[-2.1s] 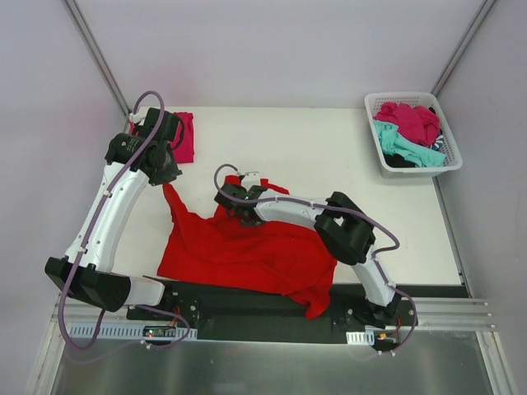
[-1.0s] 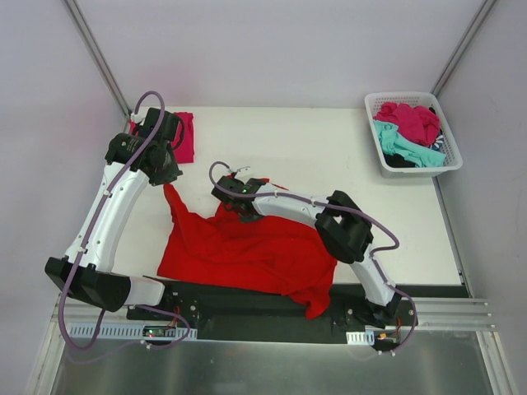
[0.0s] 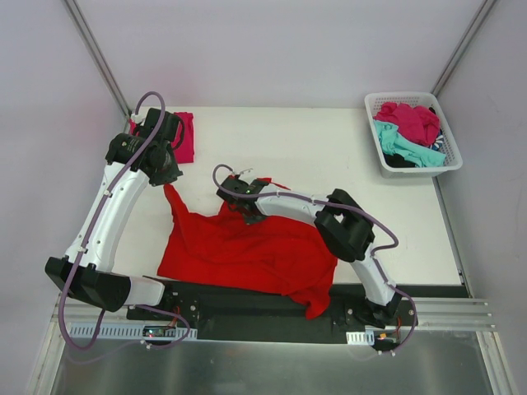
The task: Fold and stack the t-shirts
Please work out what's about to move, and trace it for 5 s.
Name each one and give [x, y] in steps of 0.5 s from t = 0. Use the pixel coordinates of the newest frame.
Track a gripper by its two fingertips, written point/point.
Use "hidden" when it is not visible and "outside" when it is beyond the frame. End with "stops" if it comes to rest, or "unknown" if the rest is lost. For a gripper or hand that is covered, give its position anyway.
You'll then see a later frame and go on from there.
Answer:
red t-shirt: [250, 246] [251, 246] [251, 246] [251, 246] [251, 246] [251, 246] [252, 246] [252, 243] [252, 238] [257, 232] [270, 222]
robot's left gripper: [167, 179]/[168, 179] [168, 180]/[169, 180] [169, 180]/[169, 180] [169, 180]/[169, 180] [169, 180]/[169, 180] [169, 181]/[169, 181] [169, 181]/[170, 181] [171, 184]/[172, 183] [174, 180]/[175, 180] [161, 166]/[161, 166] [161, 159]/[162, 159]
robot's right gripper: [260, 218]/[260, 218] [262, 219]/[266, 217] [259, 216]/[264, 214] [260, 216]/[265, 214] [259, 217]/[264, 215] [259, 219]/[264, 217] [263, 218]/[263, 218] [279, 187]/[279, 187] [313, 164]/[313, 164] [348, 157]/[348, 157] [394, 148]/[394, 148]

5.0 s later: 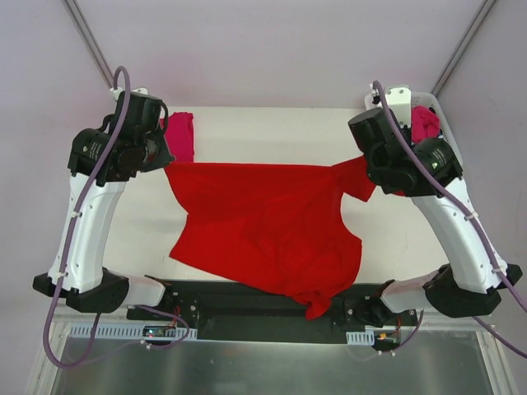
red t-shirt: [272, 221] [273, 218] [273, 217] [276, 200] [277, 179] [272, 165] [272, 179] [263, 210] [259, 233] [256, 236] [255, 231]
robot's left gripper: [162, 158]/[163, 157] [164, 153]/[165, 153] [146, 156]/[146, 156] [140, 131]/[140, 130] [123, 92]/[123, 92] [89, 85]/[90, 85] [85, 111]/[86, 111] [99, 143]/[100, 143] [114, 167]/[115, 167] [149, 175]/[150, 174] [176, 154]/[177, 154]
robot's right gripper: [396, 148]/[396, 148] [389, 147]/[389, 147] [399, 144]/[399, 144] [412, 129]/[412, 129] [441, 104]/[441, 104] [441, 82]/[441, 82] [467, 116]/[467, 116] [426, 164]/[426, 164] [416, 185]/[416, 185] [365, 197]/[365, 197] [353, 176]/[353, 176]

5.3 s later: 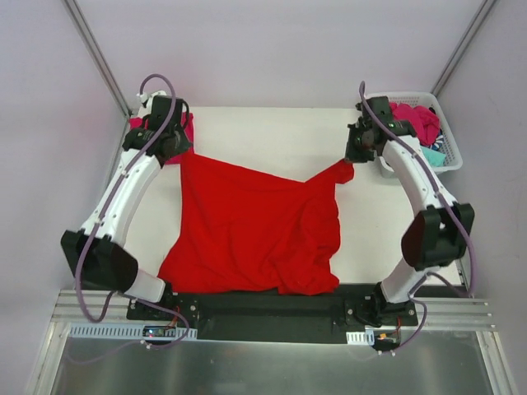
red t-shirt: [254, 227] [252, 217] [251, 210] [252, 215] [252, 216] [251, 216] [251, 216] [251, 216] [252, 215] [256, 213] [260, 211]
robot's left gripper: [179, 146]/[180, 146] [177, 132]/[178, 132] [182, 127]/[182, 127] [170, 137]/[193, 127] [184, 141]/[214, 133] [186, 187]/[215, 181] [180, 186]/[210, 179] [180, 181]/[209, 175] [177, 178]/[208, 171] [175, 172]/[206, 165] [176, 168]/[206, 162]
robot's right gripper: [346, 160]/[346, 160] [315, 137]/[315, 137] [308, 146]/[309, 146] [308, 153]/[319, 156] [308, 153]/[321, 153] [299, 212]/[310, 211] [304, 212]/[315, 210] [310, 197]/[321, 197] [318, 199]/[329, 198] [333, 178]/[344, 175] [347, 169]/[358, 165]

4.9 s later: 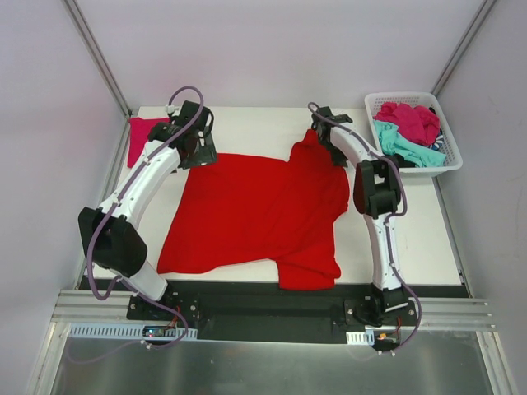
robot's left gripper: [176, 168]/[206, 162] [175, 169]/[206, 162] [173, 172]/[204, 165] [176, 177]/[207, 172] [176, 177]/[207, 172] [196, 171]/[224, 169] [200, 177]/[226, 177] [201, 179]/[227, 179] [197, 180]/[226, 179] [198, 187]/[227, 186] [195, 188]/[225, 187]
robot's right gripper: [349, 165]/[359, 161] [296, 183]/[308, 178] [301, 208]/[312, 204] [313, 203]/[325, 196] [333, 187]/[345, 182] [331, 190]/[344, 186] [333, 206]/[346, 203] [340, 210]/[346, 209] [327, 233]/[332, 232] [314, 231]/[319, 230] [301, 242]/[306, 240]

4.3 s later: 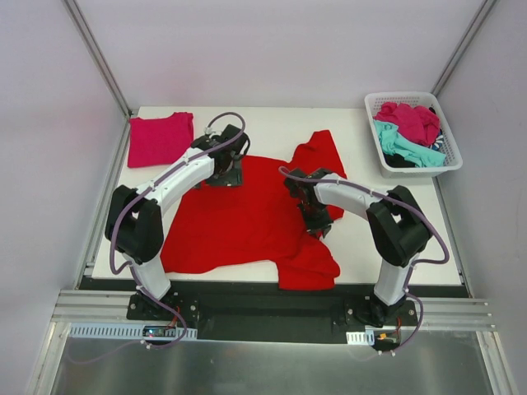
red t-shirt: [259, 211] [259, 211] [259, 211] [266, 196] [268, 190] stops
robot's left gripper: [199, 186]/[229, 185] [197, 186]/[227, 185] [199, 189]/[227, 190] [185, 176]/[213, 172] [188, 177]/[217, 172] [183, 199]/[215, 193] [184, 217]/[215, 212] stops
robot's right gripper: [318, 237]/[323, 236] [303, 233]/[309, 231] [302, 239]/[307, 237] [314, 202]/[319, 200] [309, 198]/[317, 196] [324, 230]/[330, 229] [321, 244]/[327, 242] [336, 246]/[342, 246] [346, 237]/[351, 237] [355, 230]/[361, 231] [340, 235]/[346, 236]

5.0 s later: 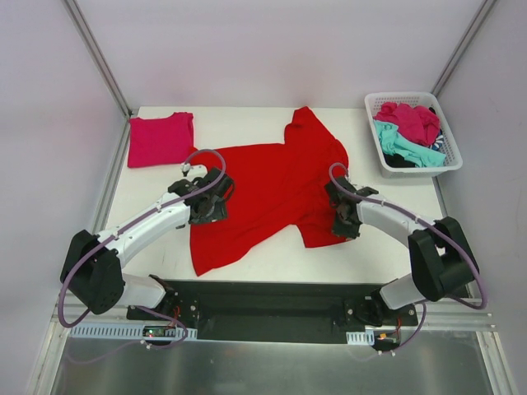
robot's left gripper: [183, 221]/[213, 216] [183, 222]/[213, 217] [183, 221]/[213, 216] [183, 221]/[213, 216] [183, 221]/[213, 216] [186, 223]/[216, 219] [188, 246]/[218, 245] [195, 259]/[220, 259] [185, 278]/[208, 273] [191, 275]/[206, 273] [201, 268]/[208, 266]
robot's right gripper: [340, 236]/[346, 237] [350, 231]/[357, 234] [353, 240]/[359, 244] [351, 236]/[357, 239] [354, 228]/[359, 231] [353, 228]/[353, 228] [360, 216]/[360, 216] [367, 205]/[367, 205] [374, 205]/[374, 205] [374, 204]/[374, 204] [372, 209]/[372, 209]

